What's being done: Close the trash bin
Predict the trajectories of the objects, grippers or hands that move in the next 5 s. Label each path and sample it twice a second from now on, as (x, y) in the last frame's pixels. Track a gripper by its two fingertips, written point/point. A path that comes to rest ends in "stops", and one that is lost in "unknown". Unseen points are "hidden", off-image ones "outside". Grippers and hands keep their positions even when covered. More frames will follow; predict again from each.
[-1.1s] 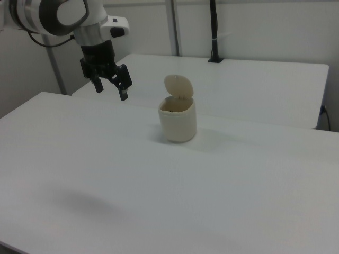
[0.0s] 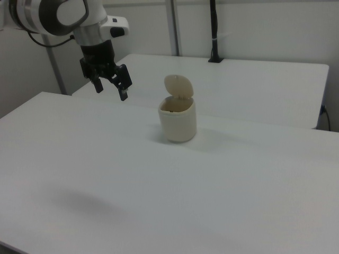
gripper: (125, 99)/(102, 92) (124, 99)/(102, 92) (136, 96)/(118, 86) (158, 85)/(151, 72) (166, 66)/(165, 65) (170, 62)/(170, 62) (172, 67)/(172, 67) (174, 70)/(174, 69) (176, 71)/(176, 71) (176, 75)/(176, 74) (176, 80)/(176, 79)

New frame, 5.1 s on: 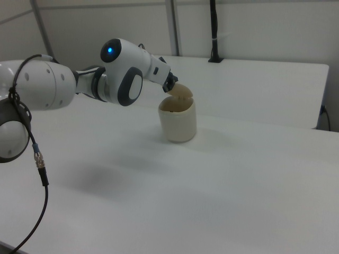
cream trash bin lid: (177, 91) (177, 95) (176, 99) (176, 101) (176, 103) stops
gripper: (176, 81)/(176, 80) (176, 89)/(175, 89) (175, 99)/(175, 98) (174, 107)/(174, 107) (174, 108)/(174, 107) (172, 103)/(172, 103) (142, 91)/(142, 91) (117, 98)/(113, 88) (107, 101)/(94, 90) (114, 100)/(95, 92) (120, 99)/(98, 94)

